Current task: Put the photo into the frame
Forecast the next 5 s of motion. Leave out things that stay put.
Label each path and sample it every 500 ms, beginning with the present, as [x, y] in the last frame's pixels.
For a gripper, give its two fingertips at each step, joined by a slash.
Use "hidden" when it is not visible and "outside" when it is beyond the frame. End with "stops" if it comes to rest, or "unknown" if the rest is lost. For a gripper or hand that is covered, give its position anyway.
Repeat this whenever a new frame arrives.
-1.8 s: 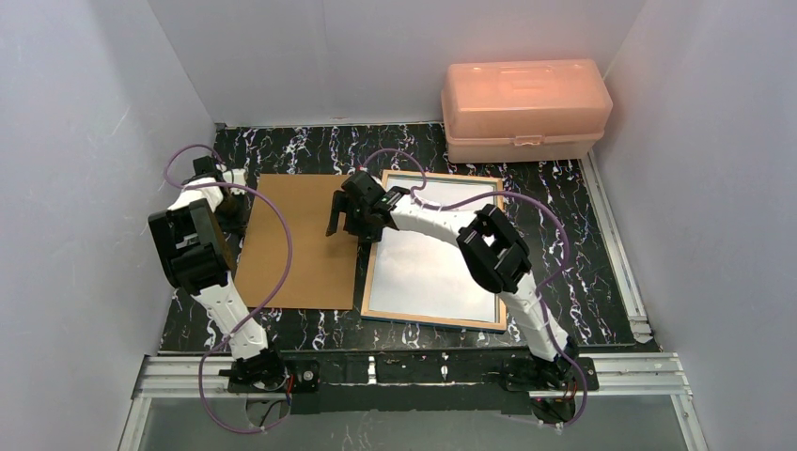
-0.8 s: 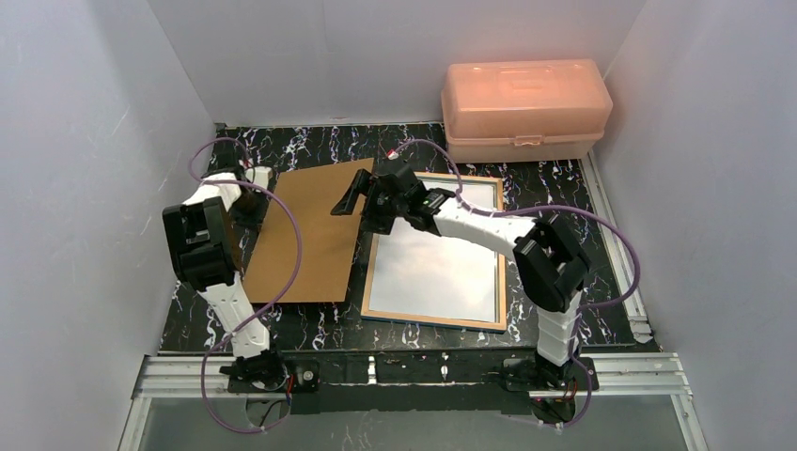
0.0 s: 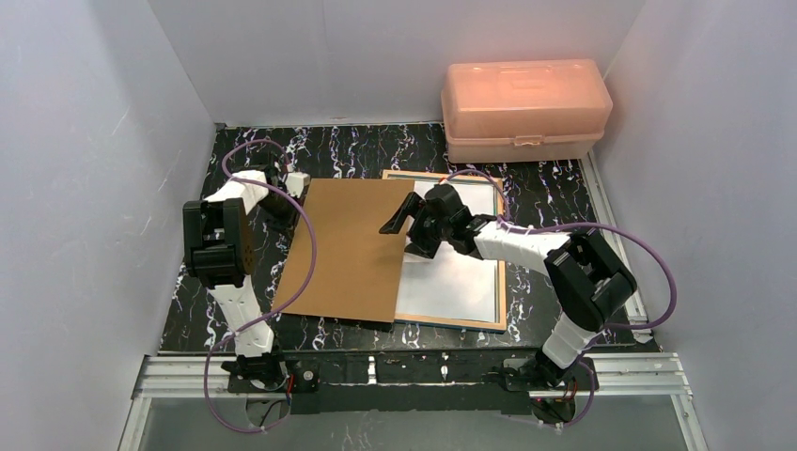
brown backing board: [347, 249] [354, 252] [354, 252] [350, 247] [346, 241] [336, 207] [325, 172] [323, 169] [317, 168] [317, 162] [334, 175]
robot's left gripper: [294, 238]/[294, 238] [297, 241]/[297, 241] [296, 243]/[296, 243] [297, 244]/[297, 244] [296, 244]/[296, 244] [287, 208]/[306, 215] [294, 221]/[306, 255] [297, 207]/[301, 235] [295, 188]/[295, 188] [293, 179]/[293, 179] [301, 189]/[301, 189]
robot's right gripper: [381, 230]/[404, 249] [393, 239]/[419, 253] [391, 238]/[417, 251] [387, 241]/[407, 253] [385, 236]/[391, 241] [370, 211]/[370, 212] [358, 155]/[359, 155] [358, 162]/[358, 163] [360, 158]/[363, 167] [372, 144]/[389, 154] [421, 188]/[436, 149]

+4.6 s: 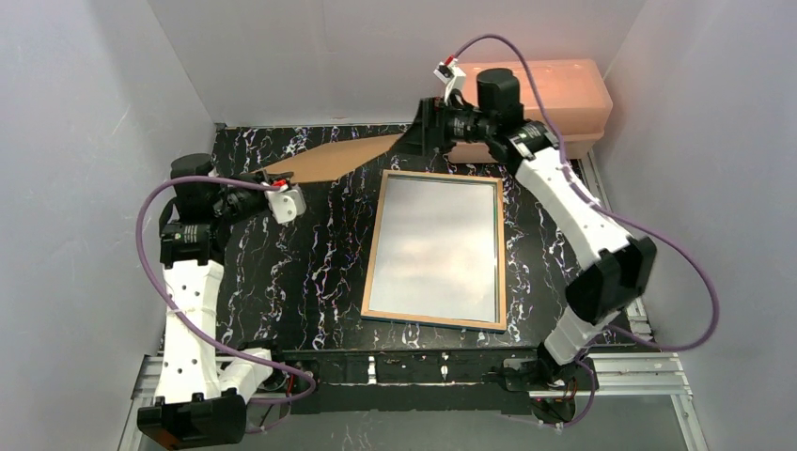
brown backing board: [326, 159] [336, 180] [347, 201] [352, 191] [356, 172] [400, 136] [423, 184] [436, 210] [447, 234] stops
robot's left gripper: [293, 175]/[293, 175] [303, 196]/[303, 196] [306, 208]/[306, 208] [281, 130]/[308, 175] [200, 64]/[257, 86] [185, 94]/[235, 102] [271, 171]/[299, 188] [307, 197]/[328, 218] [320, 207]/[337, 228] stops
robot's right gripper: [390, 149]/[409, 144] [410, 195]/[420, 154] [382, 207]/[383, 196] [382, 200]/[382, 200] [397, 184]/[397, 184] [440, 142]/[440, 142] [466, 172]/[466, 172] [482, 215]/[482, 215] stops

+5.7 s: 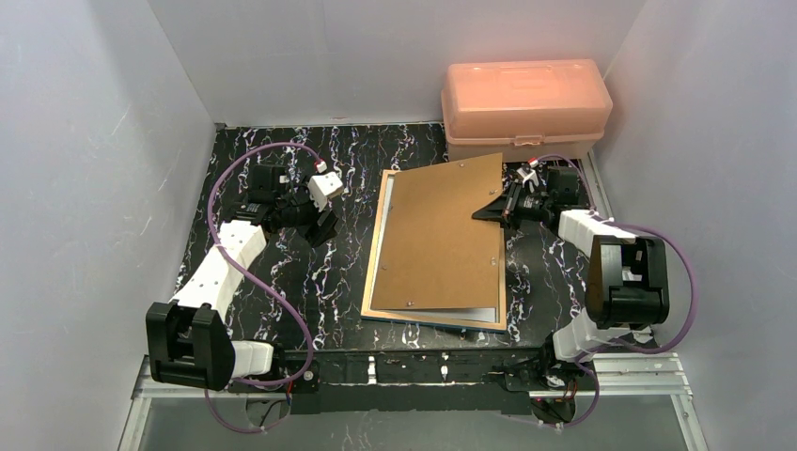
robot's left gripper: [324, 213]/[337, 232] [324, 216]/[337, 235] [323, 217]/[336, 236] [324, 219]/[336, 237] [324, 220]/[336, 237] [324, 221]/[336, 238] [324, 223]/[336, 240] [325, 225]/[336, 241] [338, 237]/[347, 245] [352, 247]/[357, 249] [359, 257]/[364, 258]
robot's right gripper: [472, 216]/[472, 216] [467, 216]/[468, 216] [465, 217]/[465, 217] [461, 216]/[466, 222] [458, 217]/[483, 228] [455, 223]/[485, 229] [457, 221]/[489, 221] [445, 217]/[472, 217] [401, 239]/[417, 240] [376, 263]/[390, 260] [374, 269]/[388, 266]

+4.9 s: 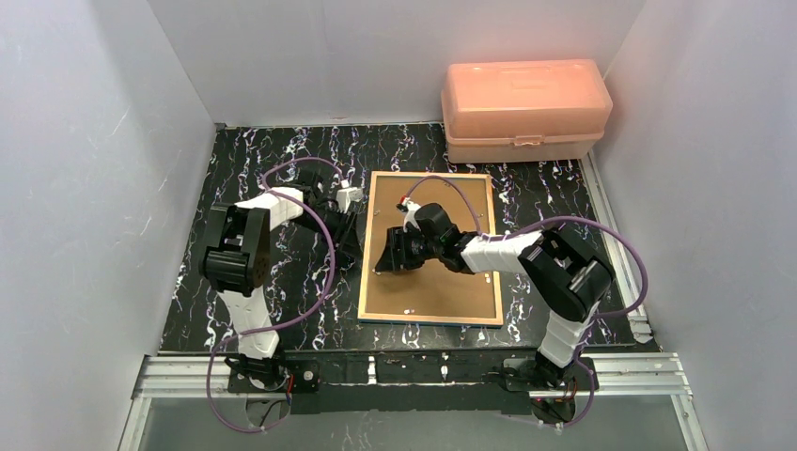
robot's left gripper: [358, 256]/[363, 257] [361, 259]/[365, 260] [365, 261]/[367, 261] [365, 261]/[366, 261] [365, 261]/[366, 261] [365, 261]/[366, 262] [365, 262]/[365, 262] [364, 262]/[365, 262] [355, 250]/[356, 251] [348, 272]/[349, 272] [352, 238]/[353, 239]
robot's right gripper: [375, 268]/[389, 266] [368, 272]/[382, 270] [366, 274]/[379, 272] [364, 276]/[377, 273] [361, 276]/[372, 273] [359, 276]/[370, 273] [358, 275]/[370, 272] [357, 273]/[369, 270] [373, 227]/[393, 221] [466, 218]/[496, 227] [445, 213]/[472, 220]

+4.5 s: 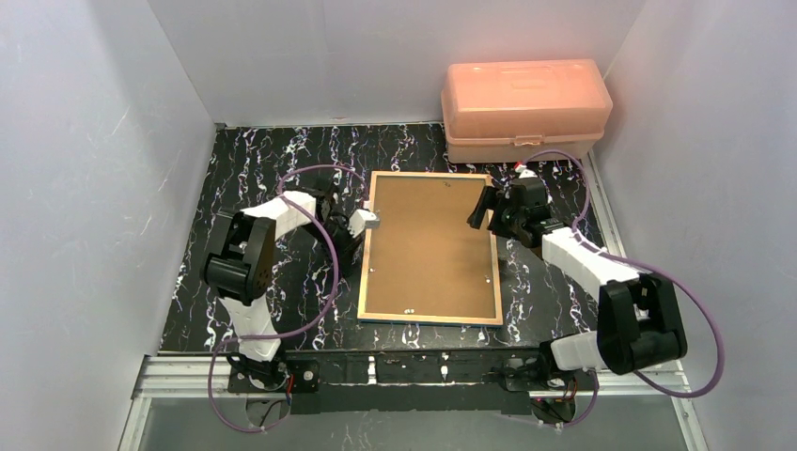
robot's left gripper: [349, 273]/[350, 273] [352, 230]/[354, 231] [362, 228]/[366, 227] stops
robot's right gripper: [468, 220]/[498, 229] [438, 209]/[465, 216] [382, 199]/[405, 208] [364, 199]/[383, 210] [360, 200]/[379, 212] stops

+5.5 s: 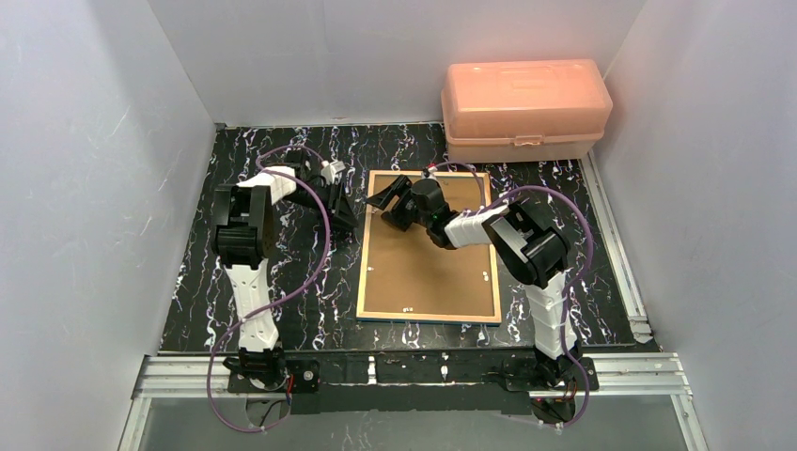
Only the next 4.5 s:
robot's left gripper: [355, 227]/[359, 225] [360, 234]/[363, 232] [361, 232]/[365, 230] [366, 234]/[368, 233] [365, 234]/[366, 233] [365, 234]/[366, 234] [365, 232]/[365, 232] [362, 230]/[363, 230] [342, 225]/[347, 221] [264, 182]/[270, 175]
robot's right gripper: [368, 199]/[382, 214] [366, 196]/[378, 214] [366, 195]/[379, 214] [366, 194]/[378, 214] [365, 193]/[377, 212] [365, 192]/[377, 211] [362, 191]/[374, 210] [358, 190]/[370, 209] [342, 202]/[359, 217] [337, 218]/[359, 217]

